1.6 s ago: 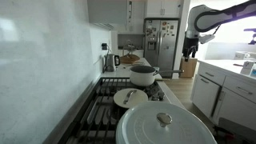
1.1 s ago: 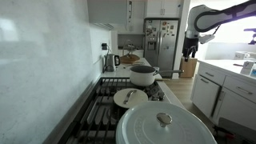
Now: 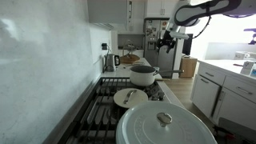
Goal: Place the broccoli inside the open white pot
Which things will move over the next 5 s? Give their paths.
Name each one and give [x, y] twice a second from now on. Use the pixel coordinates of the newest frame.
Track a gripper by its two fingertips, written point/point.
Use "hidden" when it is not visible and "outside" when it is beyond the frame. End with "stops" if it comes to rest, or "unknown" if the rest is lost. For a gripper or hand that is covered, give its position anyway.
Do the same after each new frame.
gripper: [166, 53]/[158, 52] [158, 53]/[149, 52] [152, 57]/[143, 55] [149, 60]/[140, 59] [150, 61]/[142, 60] [152, 63]/[144, 64] [152, 66]/[143, 66] [151, 69]/[143, 69] [148, 69]/[139, 68] [147, 69]/[139, 69] [146, 70]/[140, 70]

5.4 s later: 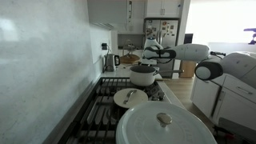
green broccoli floret: hidden hidden hidden hidden hidden hidden [140, 62] [140, 56] [142, 51] [146, 48] [150, 46]
gripper: [147, 71]/[140, 71] [145, 72]/[141, 71] [144, 72]/[142, 72] [143, 71]/[142, 71] [142, 69]/[142, 69] [142, 66]/[141, 66] [141, 61]/[141, 61] [141, 55]/[140, 54] [143, 49]/[143, 49] [149, 46]/[149, 46] [150, 44]/[150, 44]

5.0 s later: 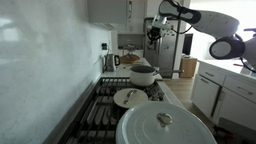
green broccoli floret: [150, 46] [151, 46] [152, 47] [152, 49] [153, 54] [152, 60] [150, 66] [144, 70] [143, 72] hidden hidden
gripper: [150, 44]/[150, 44] [151, 44]/[150, 44] [152, 45]/[152, 45] [153, 47]/[152, 47] [153, 52]/[153, 52] [153, 59]/[152, 59] [151, 64]/[150, 64] [144, 69]/[144, 69] [144, 70]/[142, 70] [147, 67]/[139, 68] [149, 60]/[139, 61]

